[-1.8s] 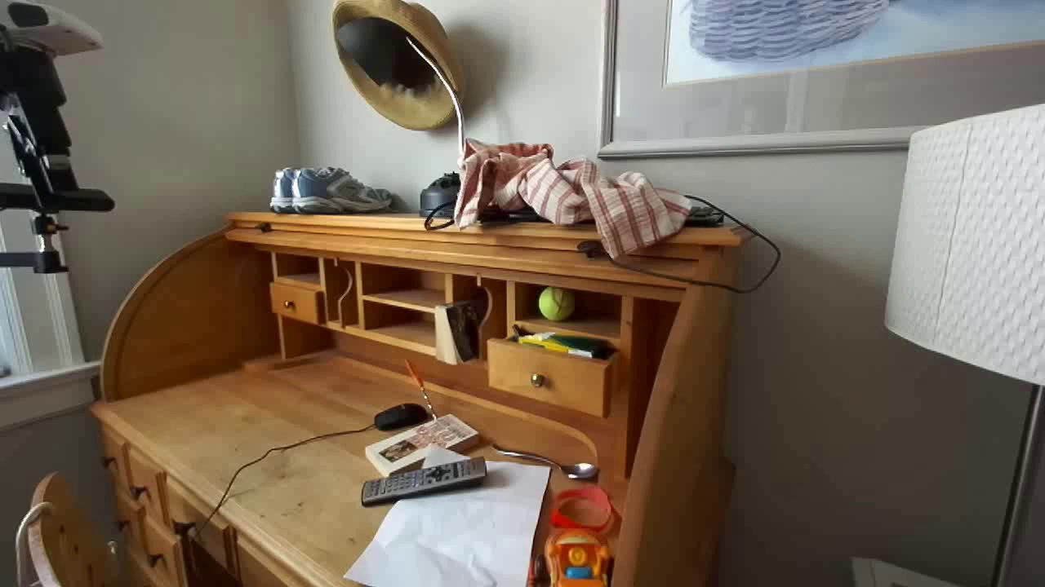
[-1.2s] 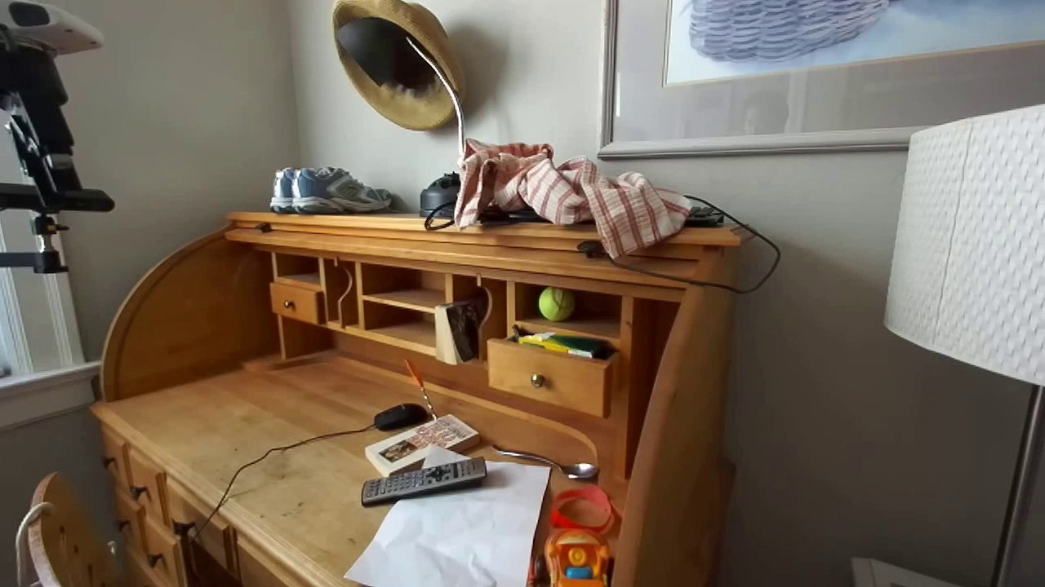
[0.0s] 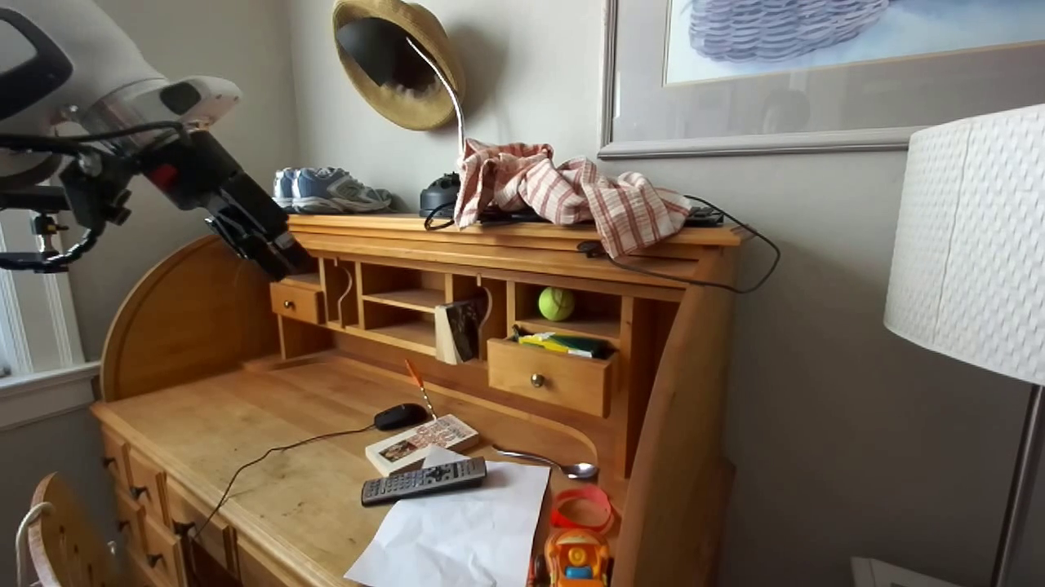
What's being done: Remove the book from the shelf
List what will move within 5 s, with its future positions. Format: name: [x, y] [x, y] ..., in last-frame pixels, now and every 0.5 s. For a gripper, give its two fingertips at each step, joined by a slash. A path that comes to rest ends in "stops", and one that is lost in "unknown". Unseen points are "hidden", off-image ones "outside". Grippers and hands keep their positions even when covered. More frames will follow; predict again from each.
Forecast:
gripper: [306, 264]/[286, 278] [362, 322]/[330, 329] [370, 323]/[337, 330] [393, 332]/[356, 337] [400, 392]/[364, 386] [441, 412]/[403, 406] [455, 381]/[418, 377] [450, 350]/[415, 347] [456, 332]/[422, 330] [466, 321]/[435, 321] [467, 331]/[455, 331]

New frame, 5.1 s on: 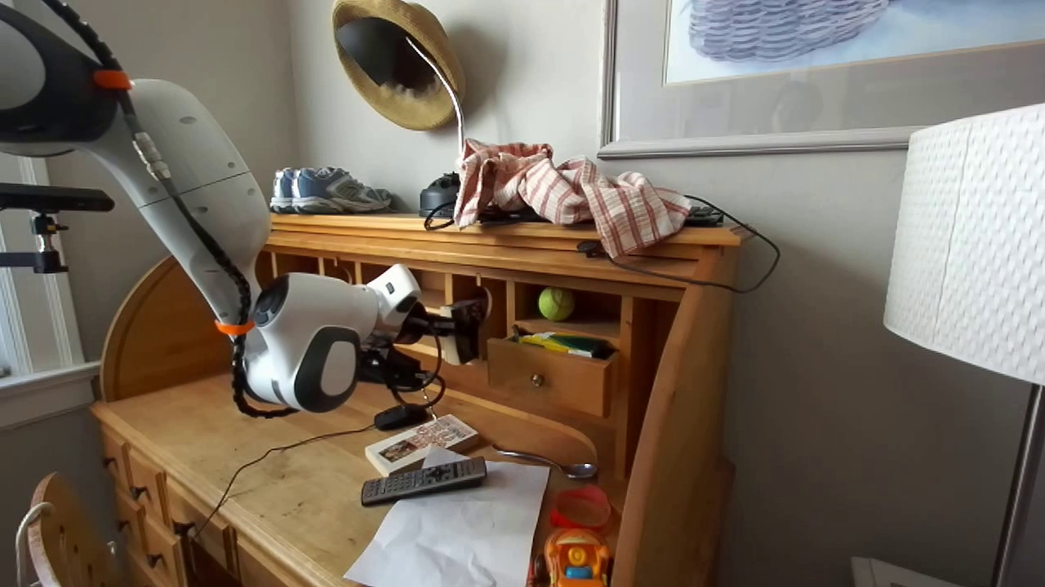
purple paperback book: [467, 326] [465, 330] [433, 369] [397, 402] [397, 397] [398, 377] [346, 352] [347, 335] [350, 281] [324, 241] [312, 196]
gripper: [468, 332]/[457, 332] [463, 336]/[453, 336] [425, 387]/[414, 385] [377, 431]/[367, 427] [390, 397]/[383, 398] [366, 387]/[362, 395] [310, 341]/[309, 355] [311, 348]/[310, 362] [332, 266]/[331, 282] [310, 236]/[310, 252] [293, 187]/[297, 203]

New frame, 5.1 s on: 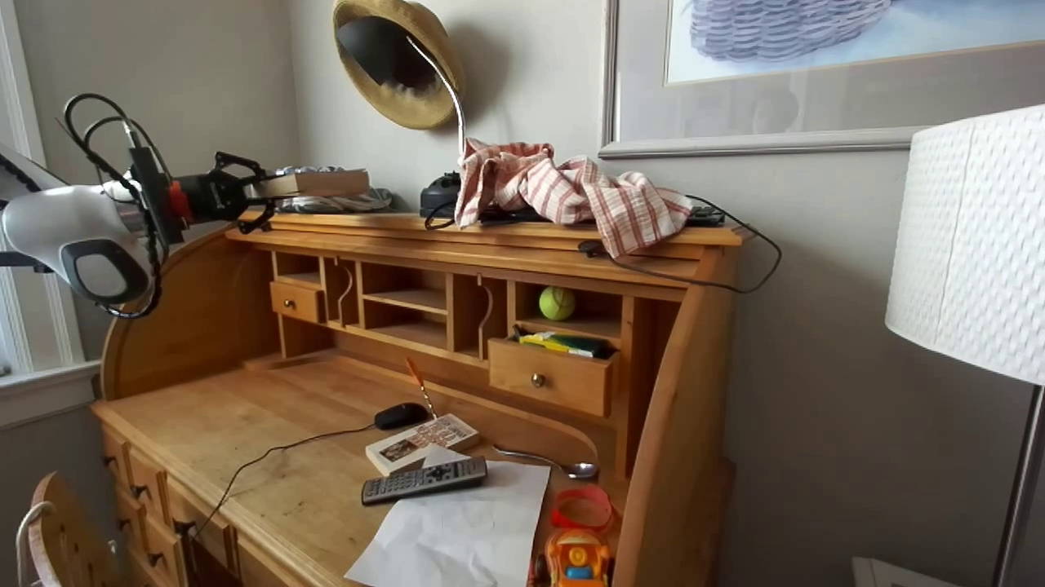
purple paperback book: [309, 184] [338, 187] [354, 209] [364, 207] [368, 203] [367, 203] [365, 205] [362, 207] [361, 207] [365, 207] [372, 207]
gripper: [293, 180]/[298, 196] [327, 181]/[331, 196] [348, 203]/[348, 217] [360, 199]/[359, 213] [367, 197]/[365, 210] [358, 178]/[351, 214] [331, 167]/[320, 209] [306, 175]/[292, 217] [315, 158]/[308, 204] [339, 170]/[332, 214] [356, 166]/[351, 208]

